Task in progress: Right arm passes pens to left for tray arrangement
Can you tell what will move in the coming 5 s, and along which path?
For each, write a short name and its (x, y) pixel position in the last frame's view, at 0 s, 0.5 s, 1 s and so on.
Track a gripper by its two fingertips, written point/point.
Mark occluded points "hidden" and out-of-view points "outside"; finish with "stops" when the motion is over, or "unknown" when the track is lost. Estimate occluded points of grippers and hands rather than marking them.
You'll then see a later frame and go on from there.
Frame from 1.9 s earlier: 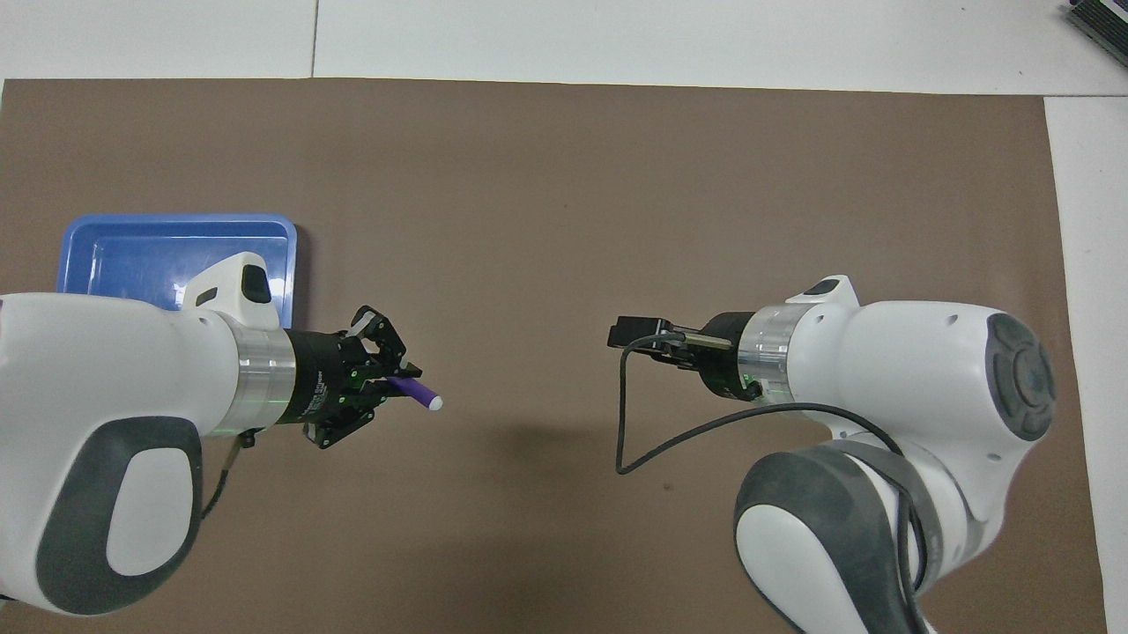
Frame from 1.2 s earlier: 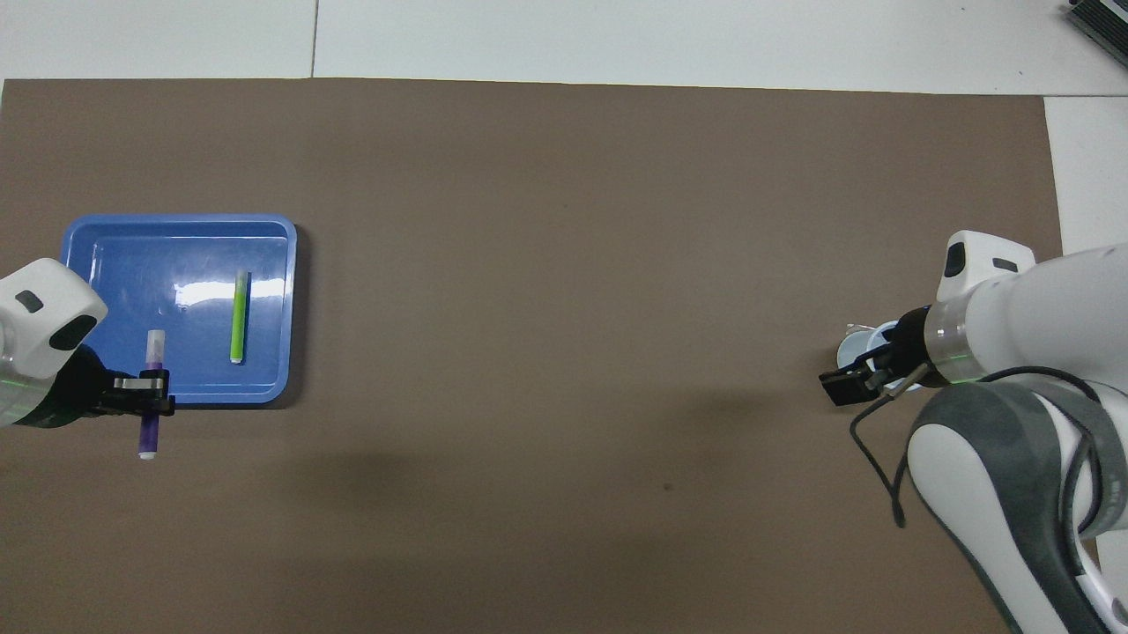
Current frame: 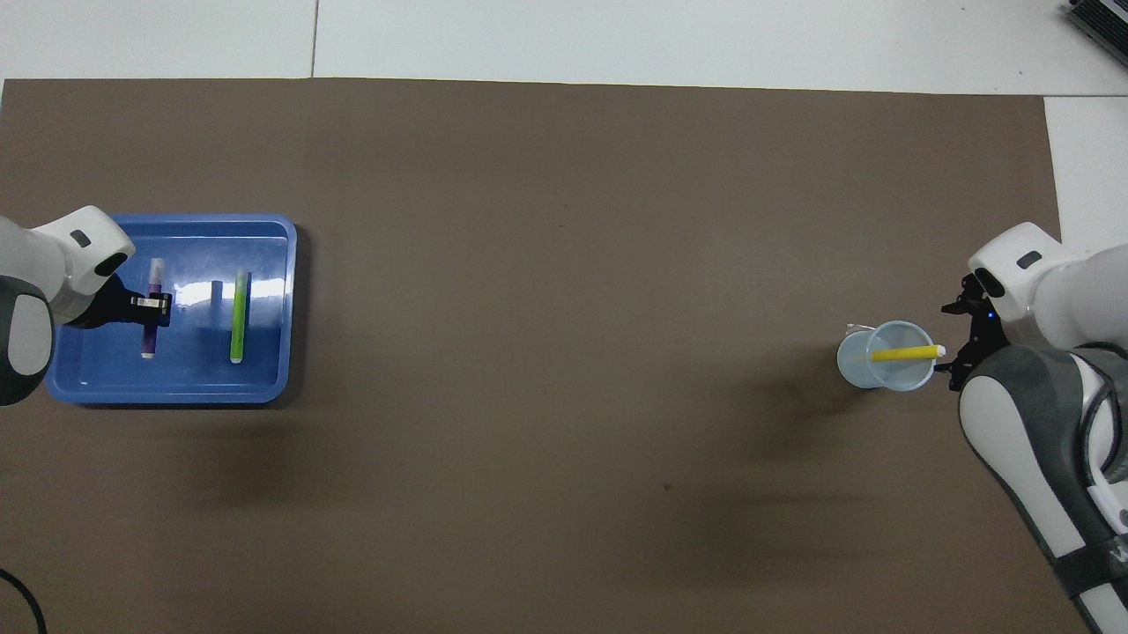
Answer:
purple pen: (152, 308) (175, 297) (176, 296) (178, 294) (172, 296) (174, 296) (175, 296) (175, 296) (175, 296) (175, 296) hidden
yellow pen: (902, 354) (902, 354) (902, 354) (902, 354) (904, 354) (909, 359) (892, 355) (873, 351) (762, 349) (643, 336) (548, 340)
robot's left gripper: (162, 316)/(149, 316) (182, 306)/(170, 307) (188, 301)/(163, 302) (196, 300)/(156, 303) (191, 299)/(150, 303) (166, 283)/(124, 292) (172, 252)/(100, 283) (200, 222)/(150, 289) (216, 192)/(190, 284) (331, 194)/(320, 287) (414, 228)/(410, 316)
robot's right gripper: (949, 313)/(943, 367) (942, 331)/(937, 373) (934, 338)/(929, 373) (933, 338)/(929, 372) (932, 350)/(930, 362) (939, 351)/(937, 364) (952, 343)/(951, 356) (931, 342)/(929, 356) (791, 349)/(785, 360) (672, 347)/(663, 357) (577, 359)/(566, 365)

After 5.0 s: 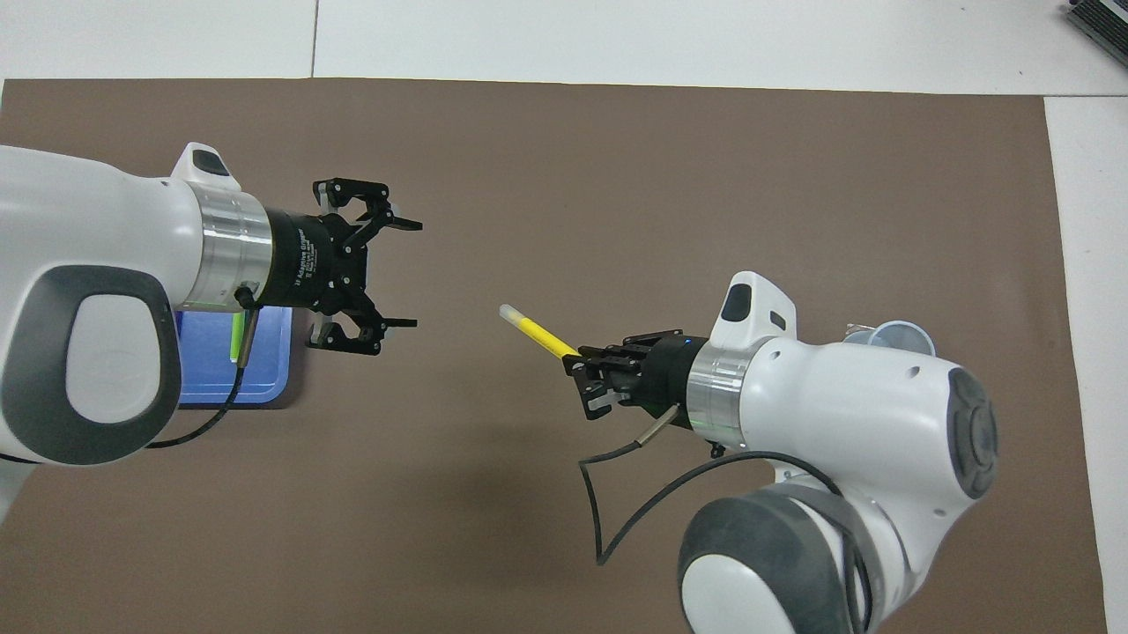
yellow pen: (546, 340) (495, 358) (493, 359) (493, 359) (494, 359) (492, 369) (486, 385) (473, 381) (404, 382) (260, 374) (141, 360)
robot's left gripper: (415, 228)/(411, 317) (469, 265)/(465, 350) (485, 295)/(476, 380) (513, 337)/(502, 412) (507, 335)/(498, 405) (508, 357)/(504, 384) (506, 375)/(503, 392) (495, 371)/(491, 388) (430, 379)/(421, 393) (272, 381)/(258, 388) (133, 375)/(116, 376)
robot's right gripper: (576, 359)/(565, 366) (525, 386)/(512, 392) (526, 384)/(514, 390) (526, 384)/(514, 390) (526, 384)/(514, 389) (524, 387)/(511, 393) (522, 388)/(509, 394) (559, 371)/(503, 396) (628, 347)/(561, 371) (770, 337)/(703, 360) (879, 333)/(808, 351)

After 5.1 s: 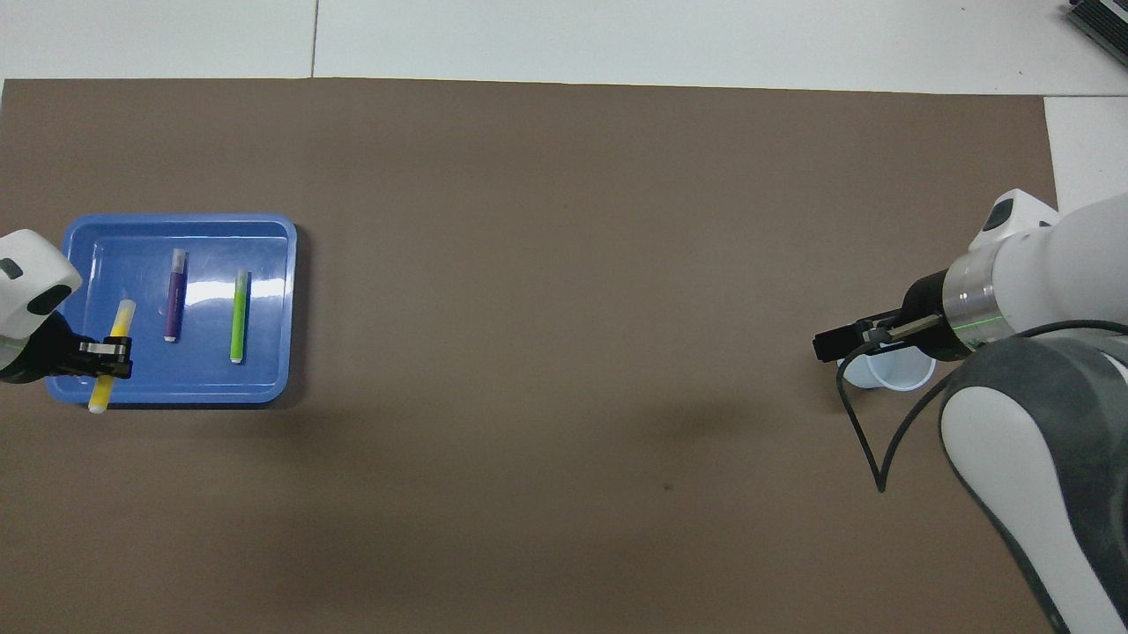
yellow pen: (111, 356) (104, 331) (118, 319) (128, 312) (121, 312) (98, 310) stops
robot's left gripper: (121, 368)/(104, 368) (110, 341)/(95, 341) (122, 329)/(108, 329) (134, 323)/(120, 322) (148, 324)/(96, 319) (154, 323)/(88, 318) (147, 313)/(79, 310) (141, 273)/(66, 278) (138, 254)/(54, 267) (103, 259)/(5, 274) (69, 277)/outside
robot's right gripper: (892, 330)/(820, 348) (891, 310)/(817, 325) (890, 328)/(815, 344) (906, 328)/(830, 341) (912, 317)/(835, 329) (968, 313)/(887, 323) (1003, 309)/(916, 319) stops

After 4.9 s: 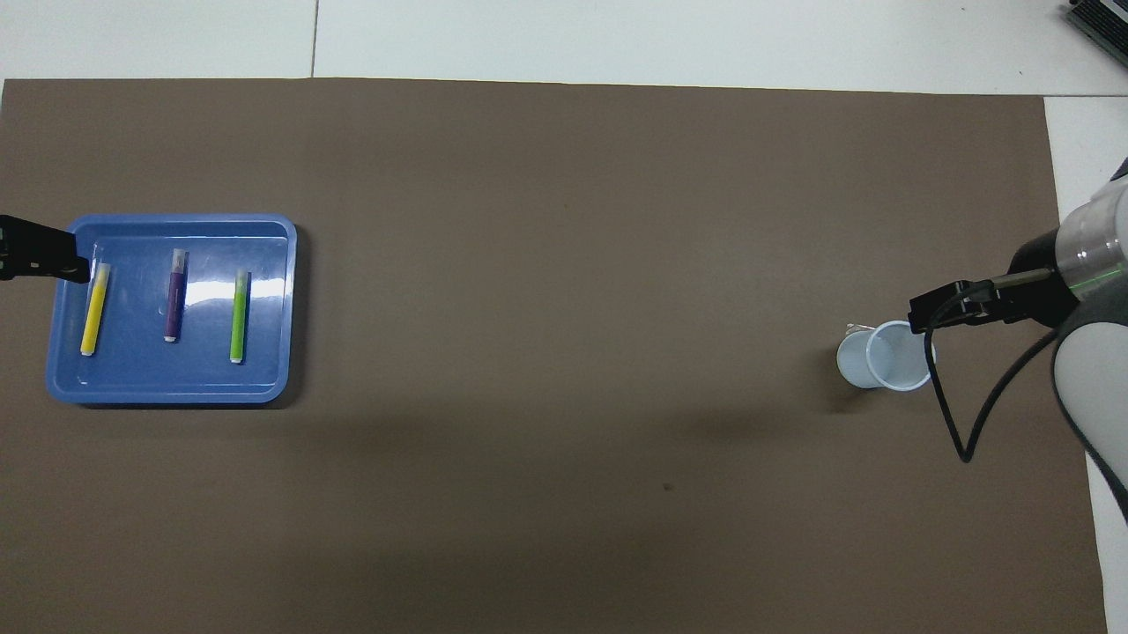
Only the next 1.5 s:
robot's left gripper: (73, 271)/outside (65, 284)/outside (99, 295)/outside (114, 301)/(13, 317)

